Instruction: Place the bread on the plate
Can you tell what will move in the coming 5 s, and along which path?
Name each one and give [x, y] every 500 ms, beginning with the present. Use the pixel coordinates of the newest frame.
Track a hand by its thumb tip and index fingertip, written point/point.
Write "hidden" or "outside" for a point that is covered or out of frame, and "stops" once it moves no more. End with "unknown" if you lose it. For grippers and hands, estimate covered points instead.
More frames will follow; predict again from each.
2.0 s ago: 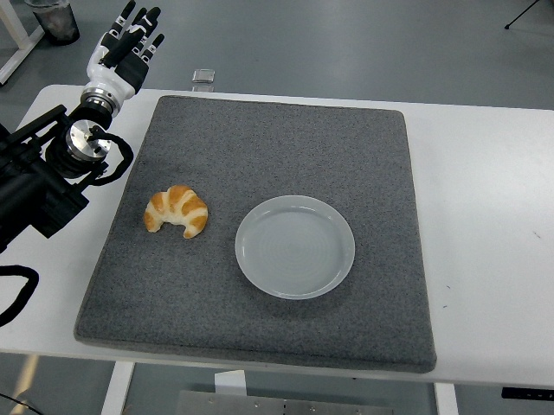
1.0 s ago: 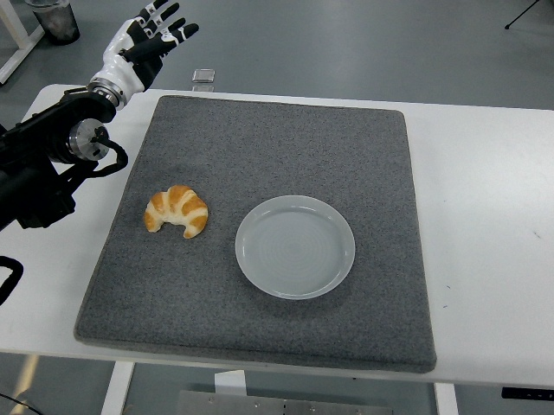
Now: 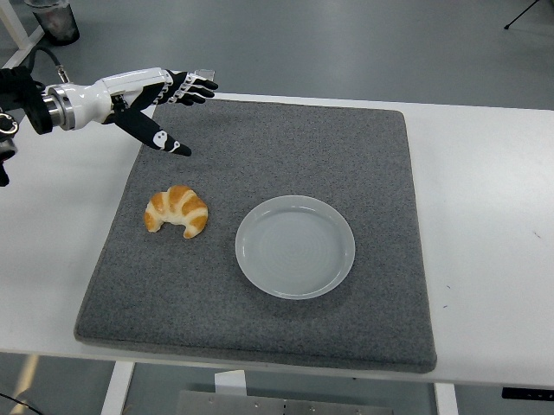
croissant: [177, 210] [177, 210] [177, 210] [177, 210] [177, 210] [177, 210] [177, 210] [178, 204] [180, 184] [181, 134] [175, 66]
black and white robot hand: [190, 154]/[216, 86] [149, 197]/[197, 141] [151, 210]/[200, 158] [162, 234]/[210, 187] [167, 233]/[214, 187] [173, 239]/[222, 194] [173, 233]/[215, 199] [178, 222]/[208, 198] [180, 200]/[207, 177] [183, 151]/[208, 124] [179, 85]/[206, 54]

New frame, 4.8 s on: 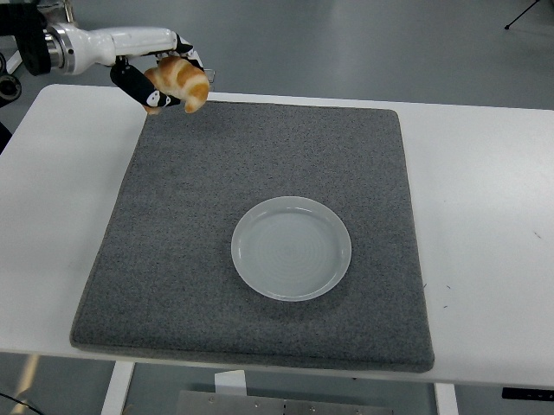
croissant: [177, 84] [173, 31] [229, 49] [299, 119] [295, 201] [283, 236] [280, 244] stops
black and white robot hand: [179, 102]/[204, 73] [178, 53]/[209, 19] [232, 72]/[268, 43] [299, 141]/[338, 117] [291, 217]/[331, 203] [279, 249]/[316, 238] [275, 256]/[311, 246] [273, 255]/[309, 246] [269, 257]/[326, 235] [293, 209]/[349, 160] [307, 139]/[346, 72]

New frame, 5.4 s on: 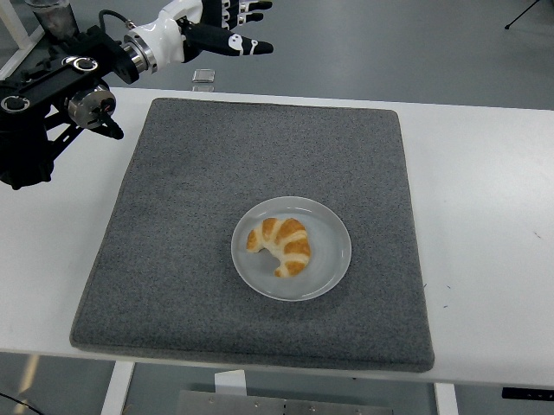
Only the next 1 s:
black and white robot hand: [272, 48]/[271, 4] [192, 5]/[169, 0] [162, 10]/[135, 0]

